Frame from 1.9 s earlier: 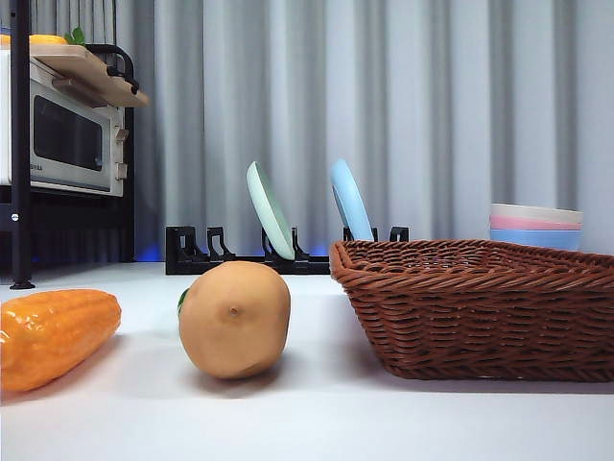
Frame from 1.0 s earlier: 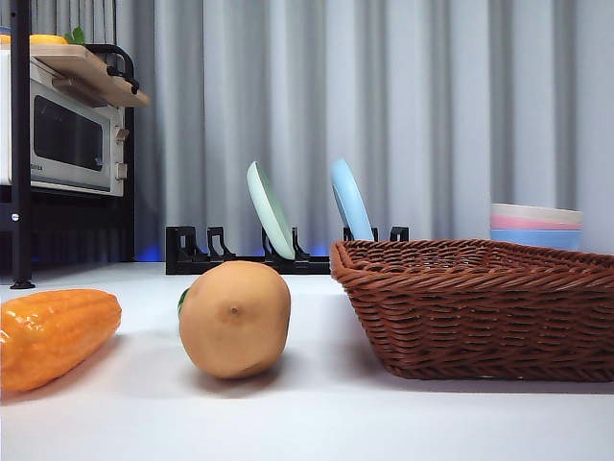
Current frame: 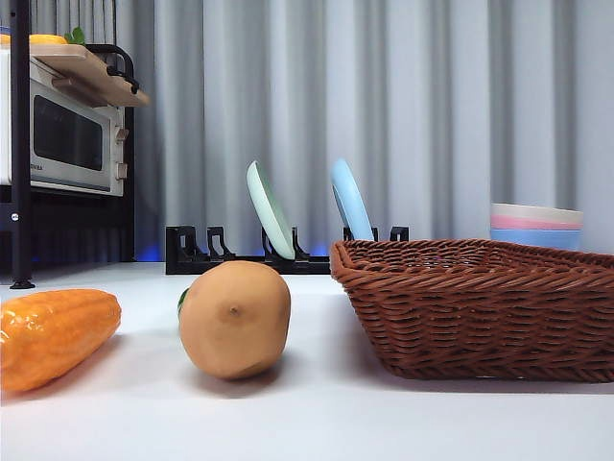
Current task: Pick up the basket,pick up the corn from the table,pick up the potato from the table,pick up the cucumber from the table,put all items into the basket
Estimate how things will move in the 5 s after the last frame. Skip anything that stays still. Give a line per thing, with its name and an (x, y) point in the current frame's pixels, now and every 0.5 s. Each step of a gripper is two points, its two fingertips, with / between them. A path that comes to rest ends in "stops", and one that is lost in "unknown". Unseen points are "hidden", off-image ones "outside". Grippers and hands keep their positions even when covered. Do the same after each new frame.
brown wicker basket: (487, 307) (487, 307) (487, 307) (487, 307) (487, 307) (493, 281) (505, 214) (505, 199) (480, 187) (426, 163) (396, 147)
green cucumber: (219, 303) (219, 303) (219, 303) (219, 303) (219, 303) (219, 303) (219, 303) (219, 303) (221, 104) (293, 37) hidden
left gripper: outside outside (29, 147)/(66, 119) (31, 148)/(83, 112) (49, 148)/(100, 111) (86, 181)/(139, 147) (152, 263)/(210, 247) (172, 309)/(219, 295) (190, 99)/(237, 102) (272, 29)/(314, 39) (308, 90)/(371, 85)
right gripper: outside outside (551, 160)/(600, 179) (553, 178)/(612, 196) (548, 236)/(596, 249) (550, 244)/(570, 247) (564, 156)/(581, 161) (566, 142)/(583, 147) (534, 138)/(549, 142) (472, 123)/(487, 127) (442, 109)/(456, 114)

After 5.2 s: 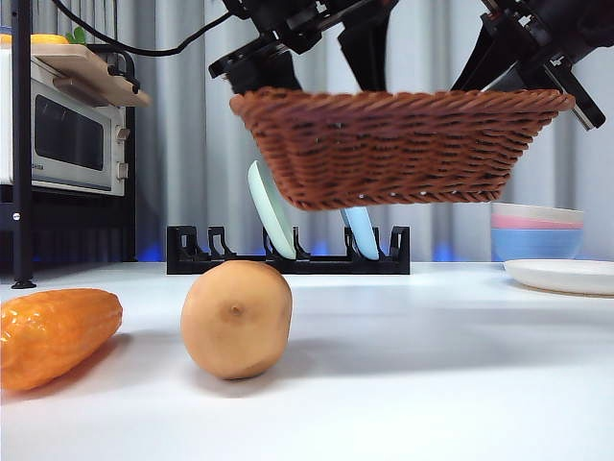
brown wicker basket: (395, 144) (397, 145) (399, 149) (399, 149) (399, 150) (399, 153) (400, 154) (400, 154) (402, 155) (405, 168) (404, 166)
orange corn cob: (52, 336) (52, 336) (52, 336) (52, 336) (52, 336) (52, 334) (65, 158) hidden (240, 6) (285, 101) (303, 144)
left gripper: (301, 119)/(378, 106) (191, 76)/(275, 51) (8, 45)/(66, 52) (0, 274)/(91, 267) (13, 317)/(144, 306) (22, 334)/(95, 340) (5, 150)/(57, 145) outside outside (270, 104)/(324, 111) (284, 120)/(360, 93)

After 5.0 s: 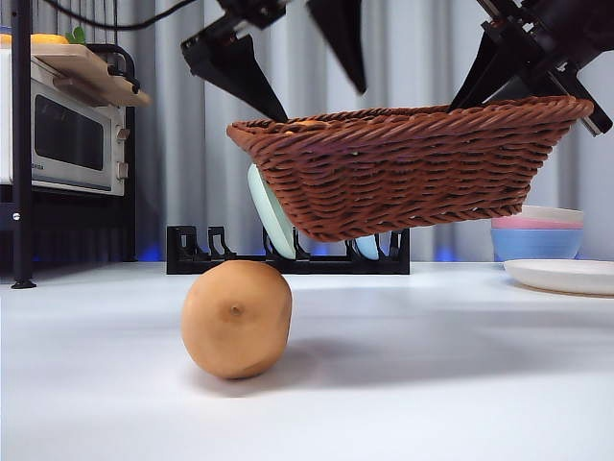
brown wicker basket: (404, 166) (401, 153) (403, 127) (441, 104) (458, 106) (468, 107) (476, 109) (475, 110) (471, 113) (439, 112) (388, 112)
orange corn cob: (303, 146) (307, 134) (316, 108) (363, 90) (380, 90) (391, 94) (400, 96) (398, 98) (399, 101) hidden hidden
tan potato: (235, 319) (235, 319) (235, 319) (235, 319) (235, 319) (235, 319) (234, 319) (222, 312) (200, 287) hidden hidden
left gripper: (285, 121)/(362, 92) (247, 5)/(321, 0) outside (128, 125)/(266, 124) (170, 205)/(295, 181) (175, 256)/(295, 235) (178, 310)/(295, 303) (184, 305)/(281, 310) (165, 277)/(263, 285) outside outside
right gripper: (446, 114)/(460, 119) (444, 106)/(459, 111) (449, 84)/(463, 89) (486, 67)/(499, 72) (503, 66)/(516, 70) (513, 69)/(527, 73) (522, 71)/(535, 75) (522, 71)/(535, 75) (520, 72)/(533, 75) (487, 70)/(501, 75) (441, 66)/(455, 71)

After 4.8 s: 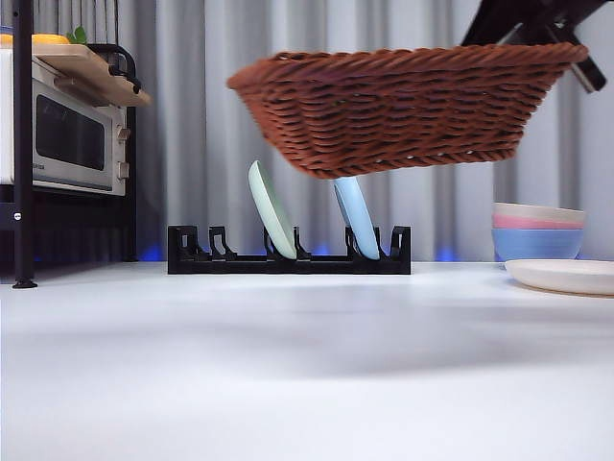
brown wicker basket: (396, 107) (379, 118) (385, 121) (388, 126) (357, 224) (346, 281) (343, 298) stops
orange corn cob: hidden hidden hidden hidden (274, 230) (273, 257) (272, 271) stops
tan potato: hidden (345, 37) (348, 69) (356, 89) (340, 189) (340, 241) (342, 256) (347, 257) (351, 257) stops
left gripper: outside (317, 48)/(382, 32) (313, 67)/(384, 55) outside outside outside outside outside outside outside (0, 54)/(14, 43)
right gripper: (450, 65)/(464, 70) (430, 67)/(444, 73) (433, 70)/(447, 76) (435, 74)/(450, 80) (408, 175)/(421, 180) (400, 234)/(430, 238) (416, 145)/(467, 168) outside outside outside (588, 60)/(594, 69)

